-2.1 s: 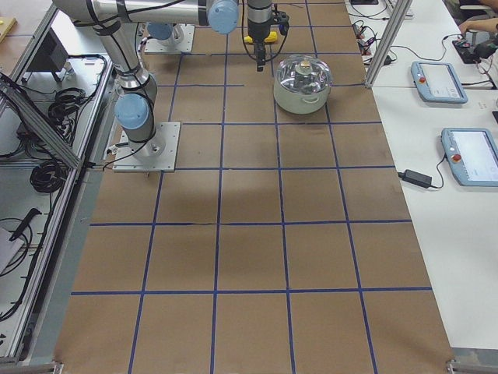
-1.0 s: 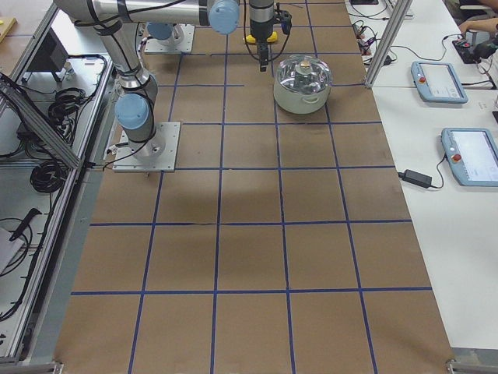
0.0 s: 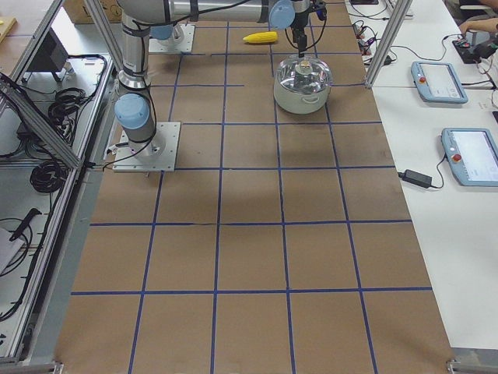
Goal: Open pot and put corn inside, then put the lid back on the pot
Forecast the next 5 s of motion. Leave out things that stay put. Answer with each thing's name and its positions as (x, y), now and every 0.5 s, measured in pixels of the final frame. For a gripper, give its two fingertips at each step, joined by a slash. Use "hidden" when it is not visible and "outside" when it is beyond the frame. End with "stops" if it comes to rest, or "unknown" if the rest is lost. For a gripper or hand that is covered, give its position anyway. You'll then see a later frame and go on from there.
glass pot lid: (303, 74) (303, 74) (303, 74) (303, 74) (305, 73) (308, 72) (319, 76) (328, 80) (330, 81) (331, 86) (331, 87)
robot's left gripper: outside outside outside outside/(275, 3) outside/(277, 8) (277, 9)/(275, 18) (275, 8)/(273, 17) (273, 15)/(273, 23) (273, 26)/(274, 35) (270, 33)/(271, 42) (268, 33)/(269, 42)
robot's right gripper: (296, 44)/(302, 58) (304, 54)/(310, 67) (304, 59)/(309, 72) (303, 61)/(308, 74) (303, 66)/(306, 73) (307, 63)/(309, 70) (319, 61)/(323, 68) (327, 70)/(331, 79) (328, 67)/(331, 76) (329, 72)/(333, 81) (330, 72)/(333, 81)

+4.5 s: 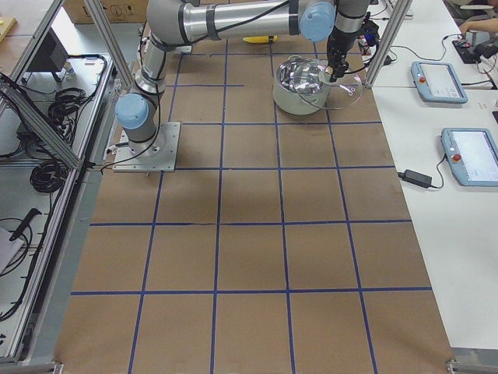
glass pot lid: (331, 87) (331, 87) (331, 87) (331, 86) (331, 86) (331, 86) (330, 85) (330, 85) (324, 78) (317, 70) (310, 63)
yellow corn cob: (261, 37) (261, 37) (261, 36) hidden hidden hidden hidden (302, 83) stops
robot's left gripper: (270, 33)/(271, 42) (268, 33)/(269, 42) (269, 36)/(270, 40) (273, 27)/(274, 30) (282, 15)/(283, 18) (300, 37)/(303, 40) (308, 60)/(312, 63) (303, 56)/(313, 65) (302, 35)/(308, 45) (292, 3)/(296, 14) outside/(280, 8)
robot's right gripper: (330, 72)/(333, 81) (330, 72)/(333, 82) (330, 72)/(333, 82) (330, 71)/(333, 81) (330, 71)/(333, 81) (330, 70)/(333, 80) (329, 70)/(332, 80) (329, 70)/(332, 80) (329, 67)/(333, 76) (325, 56)/(328, 64) (311, 52)/(313, 59)

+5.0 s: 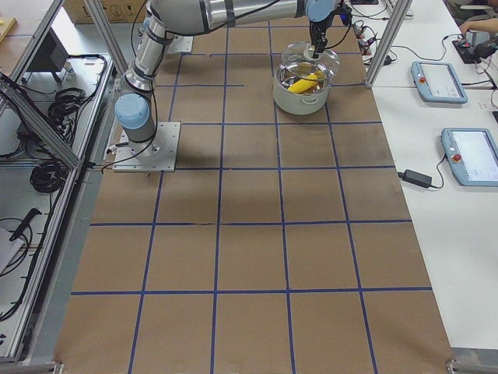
glass pot lid: (310, 62) (308, 65) (306, 67) (304, 69) (304, 71) (304, 72) stops
robot's right gripper: (312, 51)/(314, 59) (304, 60)/(306, 67) (305, 60)/(307, 67) (306, 59)/(308, 67) (306, 62)/(308, 70) (306, 63)/(308, 71) (306, 64)/(308, 72) (307, 64)/(309, 73) (307, 60)/(310, 73) (317, 55)/(321, 70) (320, 55)/(325, 71)

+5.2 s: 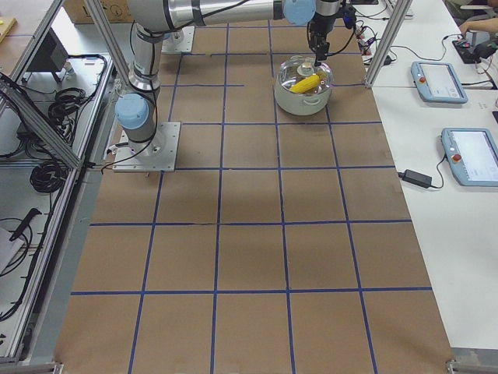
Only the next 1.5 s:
robot's right gripper: (312, 49)/(317, 66) (283, 44)/(287, 61) (271, 47)/(274, 64) (268, 52)/(272, 69)

